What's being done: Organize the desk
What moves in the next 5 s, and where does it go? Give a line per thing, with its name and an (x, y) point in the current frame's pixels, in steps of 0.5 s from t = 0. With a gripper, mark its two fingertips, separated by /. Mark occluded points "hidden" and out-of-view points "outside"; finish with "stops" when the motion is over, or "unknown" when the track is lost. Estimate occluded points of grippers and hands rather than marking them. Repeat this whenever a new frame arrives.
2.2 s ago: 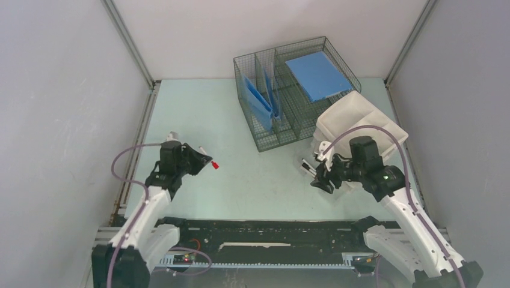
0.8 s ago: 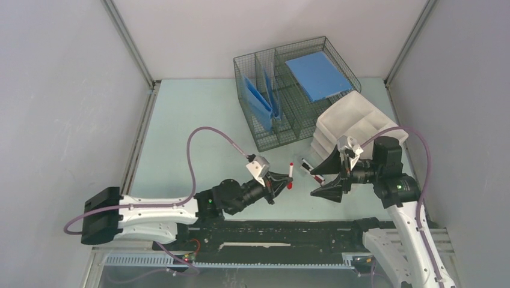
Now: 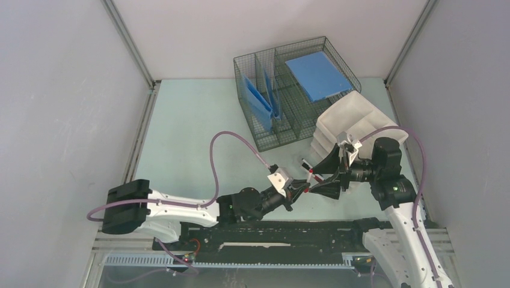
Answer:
white marker with red cap: (308, 181) (312, 181) (313, 181) (314, 182) (314, 182) (314, 182) (315, 178) (321, 173) (324, 170) (320, 177) hidden
robot's left gripper: (309, 183)/(309, 183) (314, 182)/(314, 182) (315, 182)/(315, 182) (315, 184)/(315, 184) (316, 185)/(316, 185) (315, 184)/(316, 185) (300, 179)/(314, 200) (270, 168)/(287, 180) (254, 174)/(270, 181) (249, 174)/(264, 180) (245, 175)/(260, 180)
robot's right gripper: (309, 188)/(309, 171) (308, 183)/(309, 169) (309, 181)/(309, 172) (309, 181)/(310, 170) (309, 180)/(310, 169) (310, 175)/(310, 175) (311, 170)/(311, 170) (318, 166)/(318, 166) (322, 165)/(324, 163) (317, 173)/(323, 163) (306, 187)/(306, 187)

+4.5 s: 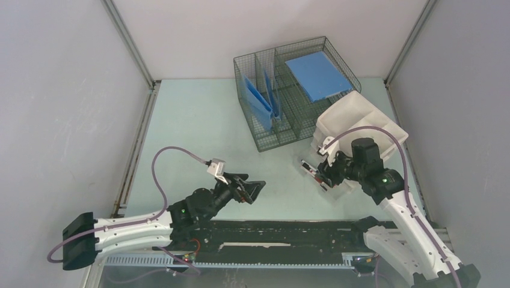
clear plastic drawer: (324, 174) (329, 170) (335, 166) (339, 163) hidden hidden (347, 158) stops
robot's left gripper: (248, 174)/(264, 180) (245, 175)/(260, 180) (244, 175)/(259, 179) (242, 176)/(257, 180) (242, 176)/(257, 180) (242, 175)/(256, 180) (227, 148)/(244, 152) (199, 118)/(220, 119) (192, 124)/(214, 127) (188, 129)/(209, 133) (191, 134)/(212, 138)
robot's right gripper: (315, 175)/(321, 165) (306, 188)/(306, 188) (304, 192)/(304, 192) (317, 180)/(317, 179) (325, 175)/(329, 166) (317, 180)/(322, 168) (330, 164)/(343, 141) (343, 140)/(366, 122) (347, 134)/(373, 119) (350, 135)/(377, 123) (350, 138)/(376, 126)

